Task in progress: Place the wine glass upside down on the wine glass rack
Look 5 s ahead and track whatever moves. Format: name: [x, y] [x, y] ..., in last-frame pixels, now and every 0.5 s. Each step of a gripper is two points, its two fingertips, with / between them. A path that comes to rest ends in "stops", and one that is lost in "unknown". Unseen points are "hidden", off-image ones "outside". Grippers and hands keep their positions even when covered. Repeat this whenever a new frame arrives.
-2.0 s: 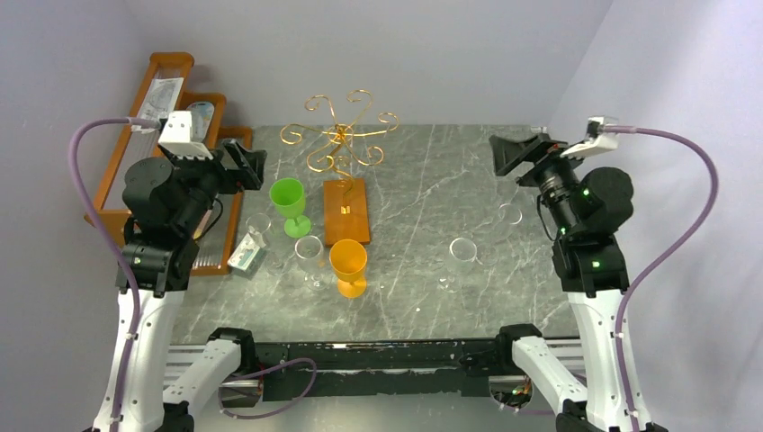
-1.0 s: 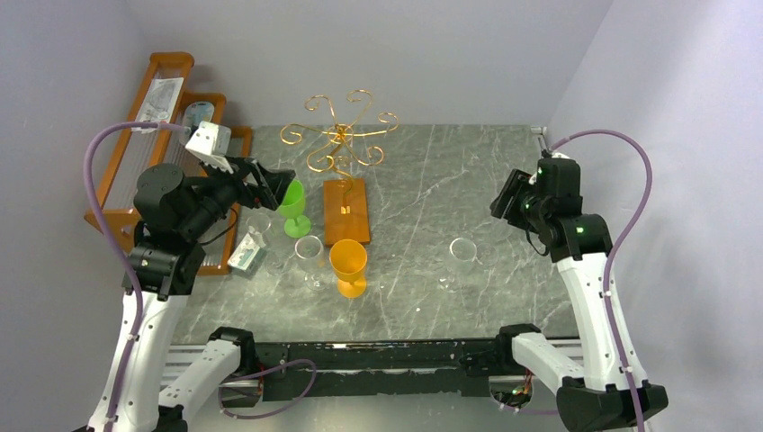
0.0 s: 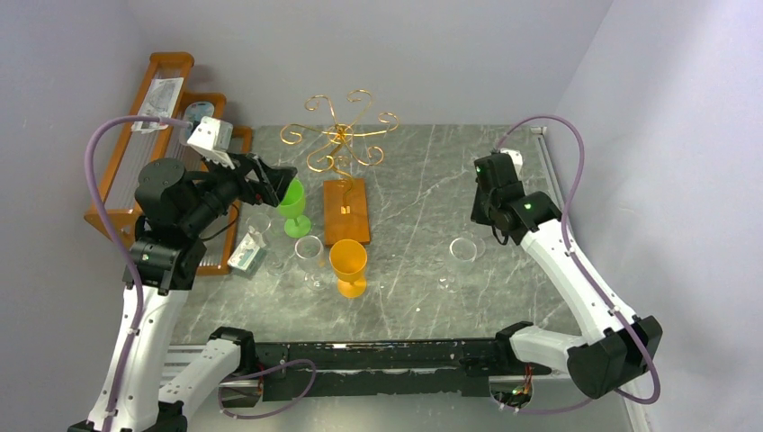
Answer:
clear champagne flute: [489, 220] [478, 183] [483, 132] [482, 126] [467, 136] [462, 140] [455, 143] [439, 146] [432, 187] [426, 221] [422, 232]
robot's left gripper: [260, 158]/[294, 169] [281, 153]/[303, 158] [349, 145]/[359, 145] [413, 144]/[421, 142] [433, 108]/[440, 107] [430, 105]/[432, 105] [420, 105]/[420, 106] [412, 106]/[413, 107] [434, 152]/[435, 153] [434, 198]/[435, 199] [435, 209]/[435, 210]
robot's right gripper: [481, 212]/[481, 212] [484, 172]/[484, 172] [509, 147]/[509, 147] [515, 156]/[515, 156] [502, 168]/[502, 168] [499, 175]/[499, 175] [493, 179]/[493, 179] [475, 193]/[496, 174] [428, 203]/[446, 178] [417, 229]/[417, 204] [412, 228]/[411, 217]

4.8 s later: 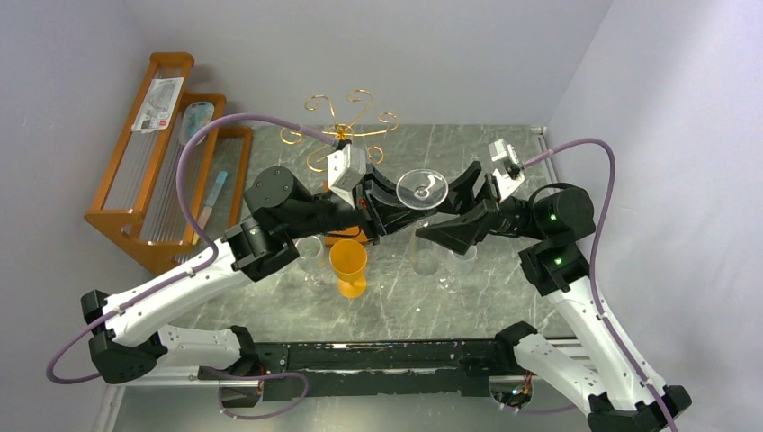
clear champagne flute: [424, 230] [417, 235] [413, 236] [411, 238] [409, 237] [408, 231] [418, 201] [403, 188] [384, 181] [371, 179] [368, 187]
robot's left gripper: [434, 207]/[435, 209] [434, 213]/[434, 215] [426, 210]/[427, 211] [425, 210]/[425, 212] [422, 210]/[423, 211] [417, 204]/[421, 212] [366, 179]/[391, 202] [297, 168]/[335, 185] [293, 169]/[331, 185] [300, 171]/[338, 186] [303, 173]/[342, 189]
robot's right gripper: [416, 230]/[415, 205] [405, 233]/[403, 225] [401, 231]/[400, 223] [399, 229]/[398, 221] [398, 229]/[398, 222] [397, 224]/[397, 223] [413, 183]/[414, 182] [402, 165]/[404, 164] [383, 165]/[385, 164] [369, 162]/[370, 161] [363, 168]/[364, 167]

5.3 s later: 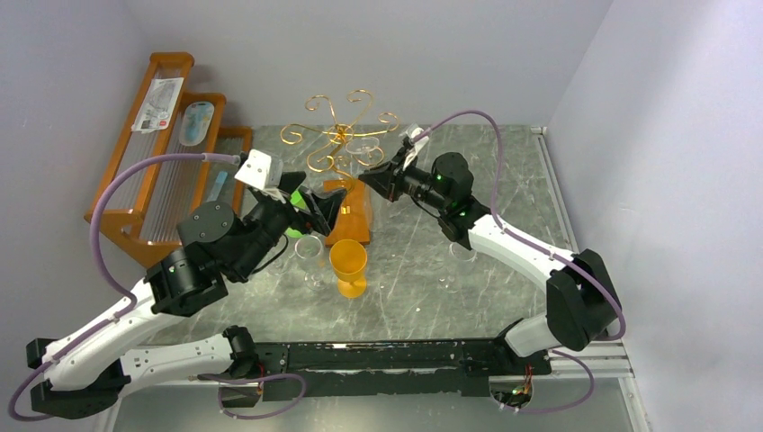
clear wine glass: [457, 264] [457, 264] [457, 264] [457, 264] [457, 264] [457, 264] [457, 264] [457, 264] [450, 256] [451, 221] [475, 188]
robot's left gripper: [305, 173]/[343, 189] [306, 173]/[344, 189] [306, 173]/[344, 189] [306, 174]/[344, 190] [304, 176]/[343, 194] [287, 196]/[325, 206] [296, 229]/[329, 242] [294, 231]/[325, 247] [301, 232]/[333, 245] [319, 228]/[348, 234] [374, 220]/[398, 223]
robot's right gripper: [361, 174]/[362, 172] [367, 181]/[368, 179] [373, 176]/[374, 175] [370, 173]/[371, 172] [372, 184]/[380, 177] [408, 193]/[421, 191] [449, 232]/[464, 235] [444, 248]/[454, 251] [446, 242]/[446, 242] [439, 213]/[439, 213] [487, 199]/[488, 199]

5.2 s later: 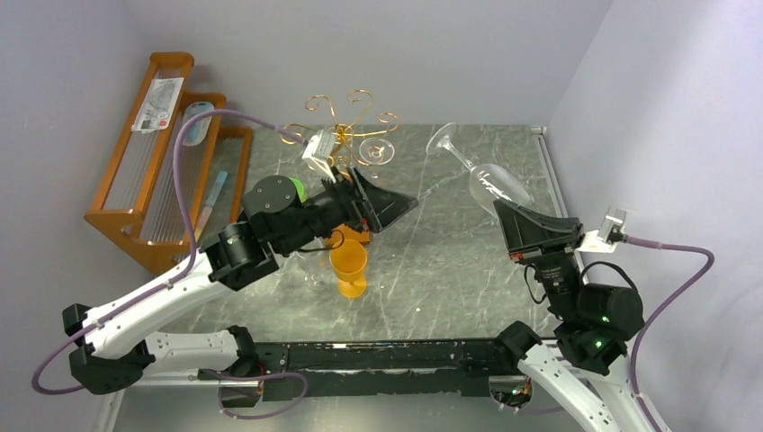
clear wine glass: [484, 175] [470, 165] [450, 165] [438, 163] [422, 164] [404, 180] [407, 212] [409, 234] [404, 242] stops
robot's left gripper: [394, 197]/[415, 201] [416, 158]/[429, 158] [416, 140]/[421, 133] [414, 134]/[415, 131] [394, 132]/[394, 132] [391, 153]/[391, 154] [416, 197]/[417, 198] [417, 215]/[418, 216] [409, 218]/[410, 220] stops
robot's right gripper: [498, 198]/[498, 198] [491, 194]/[491, 194] [475, 194]/[475, 193] [462, 190]/[462, 190] [455, 198]/[460, 183] [455, 189]/[469, 175] [397, 218]/[403, 199] [396, 235]/[397, 225] [397, 242]/[396, 228] [394, 237]/[394, 231] [395, 239]/[394, 234]

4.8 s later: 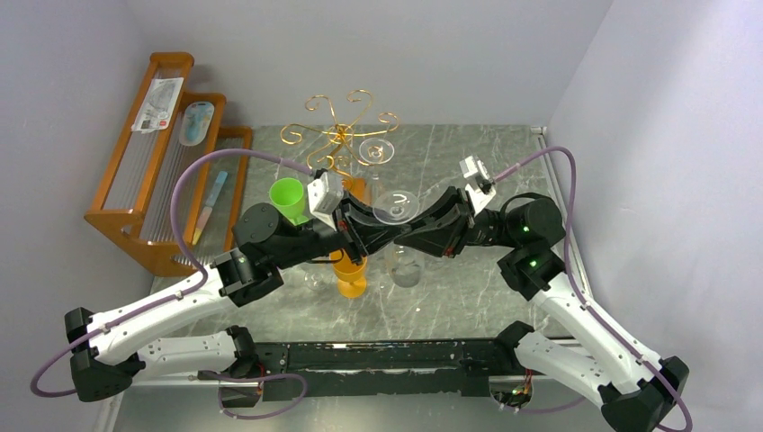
clear wine glass: [402, 245] [406, 236] [411, 227] [415, 211] [419, 190] [420, 158] [398, 143] [385, 141] [380, 140] stops
robot's left gripper: [409, 224]/[410, 225] [402, 211]/[410, 235] [378, 195]/[396, 226] [333, 180]/[362, 207] [325, 178]/[359, 196] [301, 162]/[339, 172] [303, 161]/[343, 172] [308, 163]/[348, 174] stops
robot's right gripper: [394, 239]/[394, 234] [395, 235]/[395, 231] [408, 215]/[408, 212] [418, 186]/[420, 184] [417, 171]/[419, 170] [422, 142]/[425, 142] [395, 125]/[397, 124] [380, 126]/[381, 125] [375, 124]/[375, 122] [372, 130]/[373, 128] [370, 130]/[371, 128]

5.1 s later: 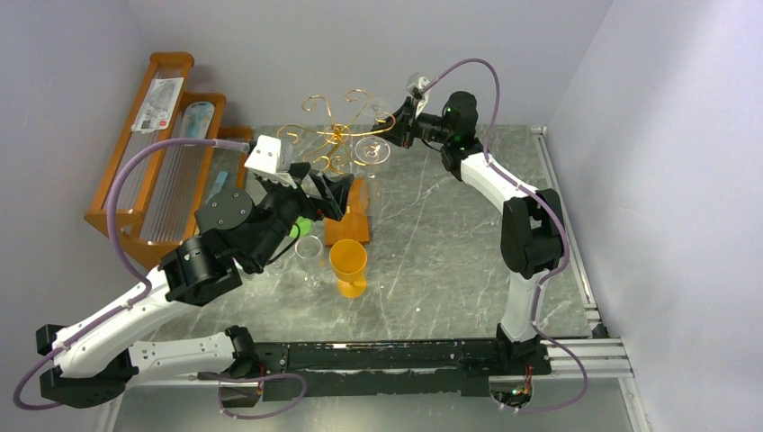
clear wine glass: [374, 142] [372, 148] [371, 158] [378, 159] [386, 153] [388, 148] stops
robot's left gripper: [309, 164]/[350, 175] [311, 164]/[352, 175] [311, 165]/[352, 176] [310, 165]/[351, 176] [306, 167]/[347, 178] [306, 170]/[346, 181] [305, 175]/[345, 186] [298, 195]/[337, 205] [343, 245]/[361, 257] [357, 263]/[375, 278] [363, 271]/[367, 274]
robot's right gripper: [370, 130]/[370, 128] [370, 136]/[371, 134] [371, 151]/[371, 149] [376, 147]/[376, 145] [391, 138]/[392, 136] [387, 133]/[388, 131] [385, 144]/[392, 136] [412, 162]/[425, 154] [441, 194]/[458, 197] [435, 228]/[448, 233] [432, 225]/[446, 231]

